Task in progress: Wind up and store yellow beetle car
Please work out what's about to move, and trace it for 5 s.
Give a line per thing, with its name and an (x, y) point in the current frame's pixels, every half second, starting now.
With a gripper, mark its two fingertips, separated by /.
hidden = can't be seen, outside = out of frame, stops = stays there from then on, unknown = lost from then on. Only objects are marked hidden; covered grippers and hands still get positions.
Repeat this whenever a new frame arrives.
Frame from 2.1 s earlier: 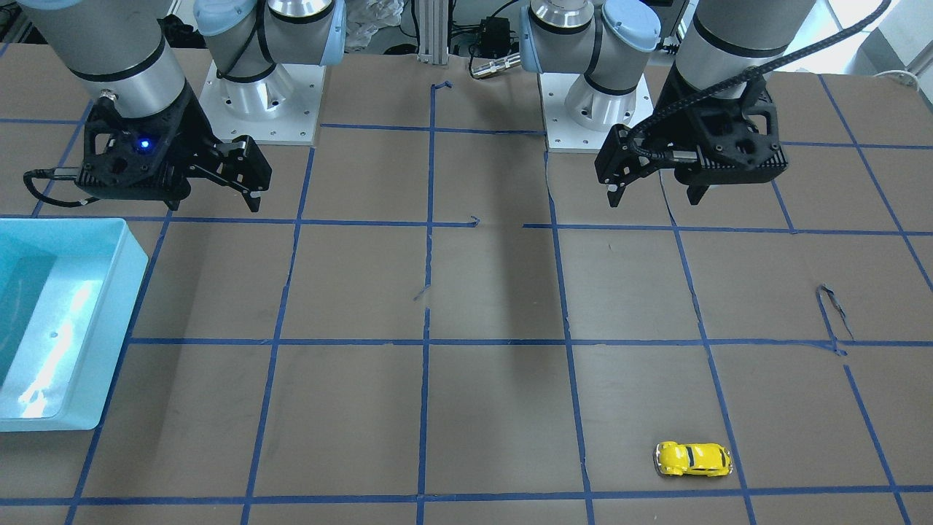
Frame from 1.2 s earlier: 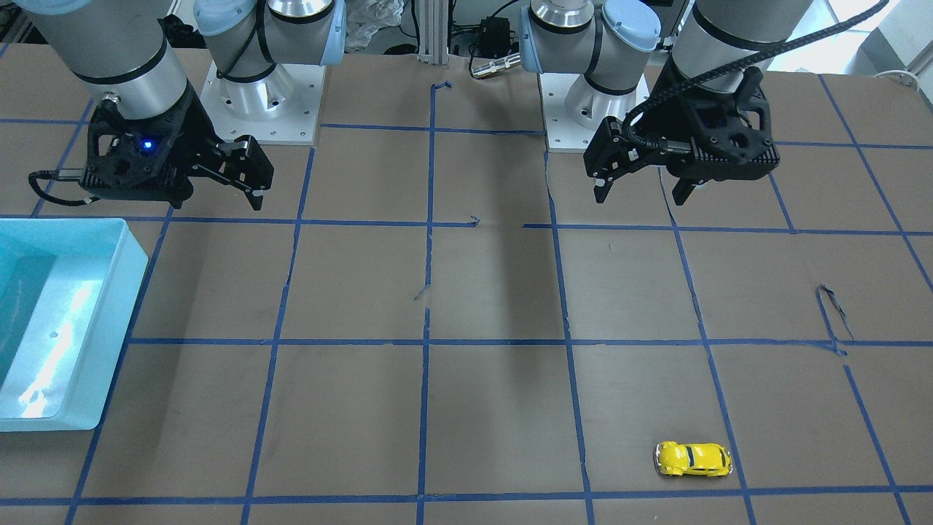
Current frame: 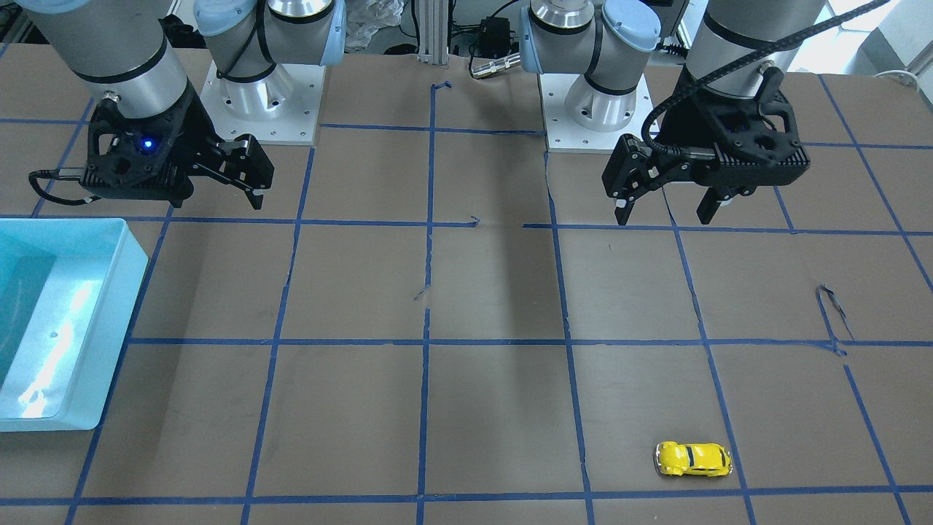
robot's left gripper: (697, 218)/(622, 219) (689, 216)/(617, 216) (699, 247)/(625, 229) (735, 331)/(678, 284) (717, 380)/(678, 326) (701, 406)/(673, 350) (718, 465)/(696, 406) (706, 470)/(697, 413) (708, 478)/(699, 421) (707, 488)/(697, 432) (704, 487)/(695, 436)
robot's right gripper: (257, 204)/(184, 203) (259, 205)/(186, 204) (275, 204)/(204, 207) (276, 203)/(205, 206) (276, 205)/(206, 208) (276, 207)/(206, 209) (275, 208)/(205, 210) (274, 208)/(204, 210) (274, 208)/(204, 210) (271, 203)/(200, 205) (266, 194)/(196, 194)

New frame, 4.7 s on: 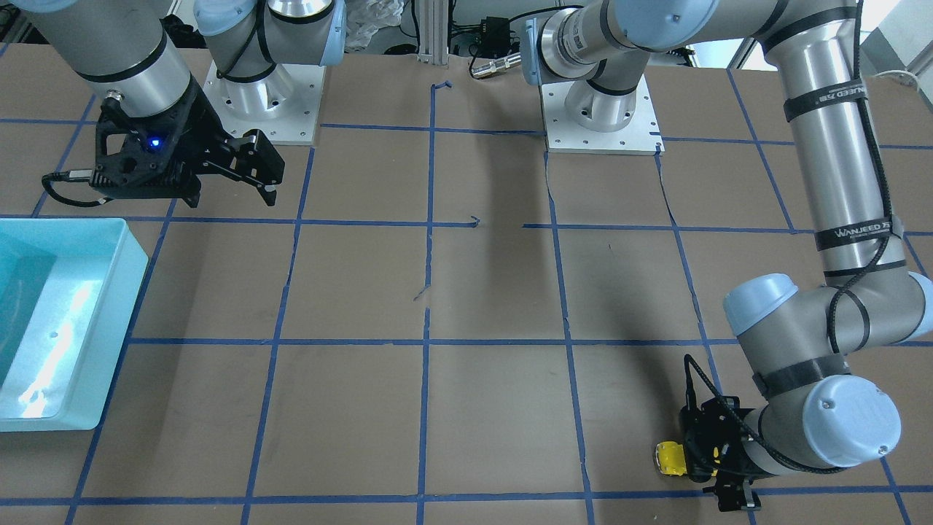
yellow beetle toy car: (694, 459) (694, 459) (694, 459) (694, 459) (694, 458) (694, 456) (700, 456) (706, 456) (713, 456) (724, 454) (734, 452)
robot's left gripper: (706, 488)/(696, 433) (701, 479)/(695, 443) (700, 475)/(695, 442) (698, 471)/(693, 440) (696, 467)/(693, 443) (696, 468)/(693, 443) (699, 467)/(695, 443) (703, 466)/(699, 442) (714, 466)/(709, 441) (728, 464)/(723, 440) (742, 461)/(737, 437)
robot's right gripper: (270, 200)/(199, 202) (262, 189)/(191, 188) (263, 177)/(190, 175) stops

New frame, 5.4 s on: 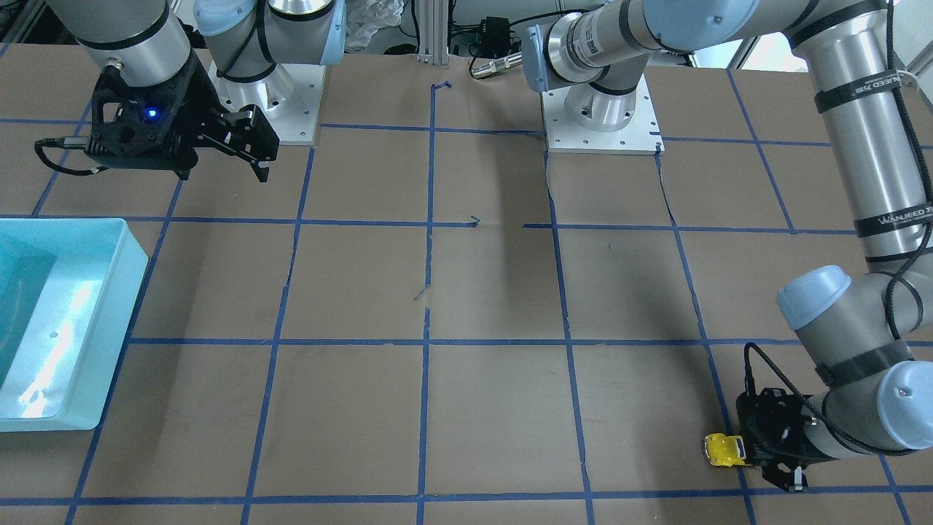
yellow beetle toy car: (742, 451) (743, 451) (745, 450) (751, 450) (740, 449) (706, 448) (643, 447) (534, 445) (402, 443) (296, 440) (298, 440)
robot's left gripper: (745, 460)/(740, 436) (746, 461)/(741, 437) (747, 461)/(742, 437) (756, 459)/(751, 435) (758, 459)/(753, 436) (766, 474)/(754, 420) (768, 476)/(755, 418) (768, 474)/(754, 416) (755, 451)/(730, 391) (726, 376)/(677, 325) (665, 286)/(599, 256)

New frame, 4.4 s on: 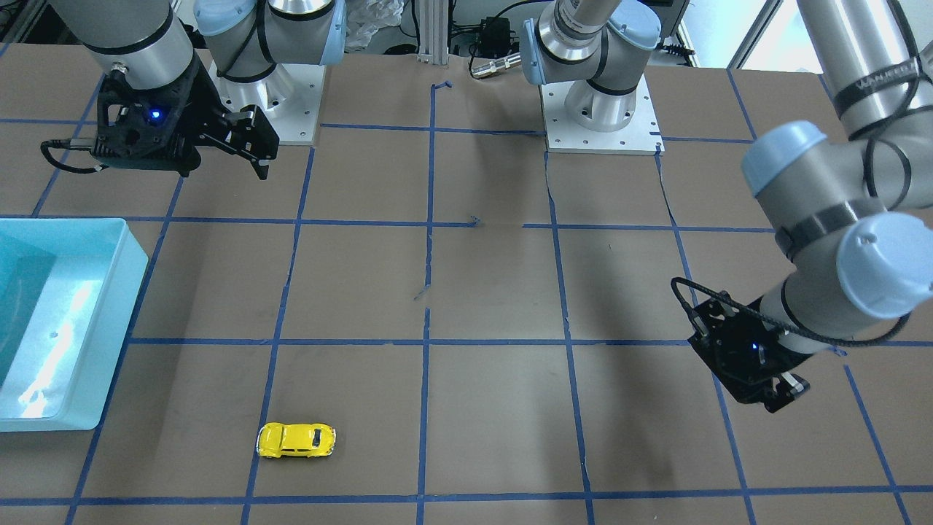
robot's left gripper: (735, 393)/(690, 340) (673, 304)/(610, 269) (649, 215)/(578, 195) (662, 183)/(588, 168) (670, 182)/(595, 168) (675, 181)/(600, 171) (680, 184)/(606, 174) stops
robot's right gripper: (262, 173)/(191, 171) (260, 173)/(189, 171) (260, 173)/(188, 170) (259, 171)/(187, 169) (259, 171)/(187, 168) (259, 173)/(187, 171) (260, 173)/(188, 171) (260, 172)/(188, 170) (262, 175)/(190, 173) (263, 177)/(191, 175) (257, 229)/(180, 236)

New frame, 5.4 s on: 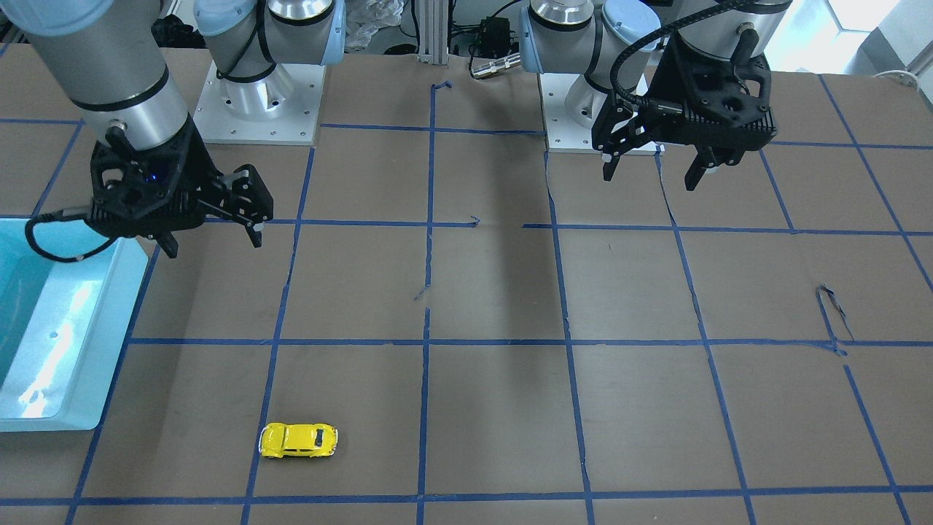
yellow beetle toy car: (299, 440) (299, 440) (299, 440) (299, 440) (299, 440) (280, 432) (249, 417) (218, 402) (123, 376) (42, 350) (29, 334)
robot's right gripper: (256, 289)/(179, 310) (284, 360)/(218, 402) (315, 398)/(270, 450) (321, 403)/(286, 457) (319, 405)/(288, 458) (315, 413)/(286, 462) (300, 427)/(284, 454) (260, 399)/(240, 428) (127, 356)/(103, 387) (5, 329)/outside (5, 320)/outside

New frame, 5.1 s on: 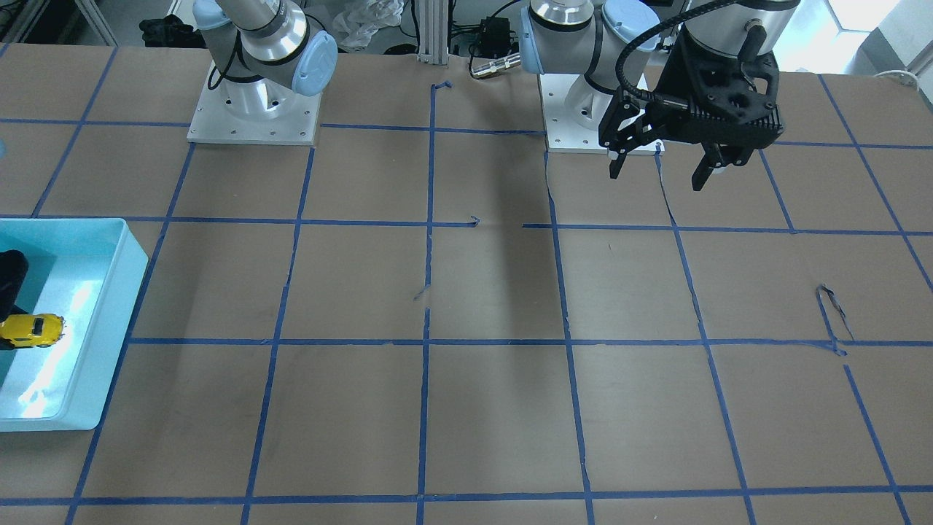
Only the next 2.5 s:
yellow beetle toy car: (26, 331) (44, 330) (60, 328) stops
robot's right gripper: (12, 319)/(0, 348) (44, 308)/(34, 335) (46, 300)/(32, 336) (6, 277)/outside (12, 225)/outside (97, 213)/(15, 213)

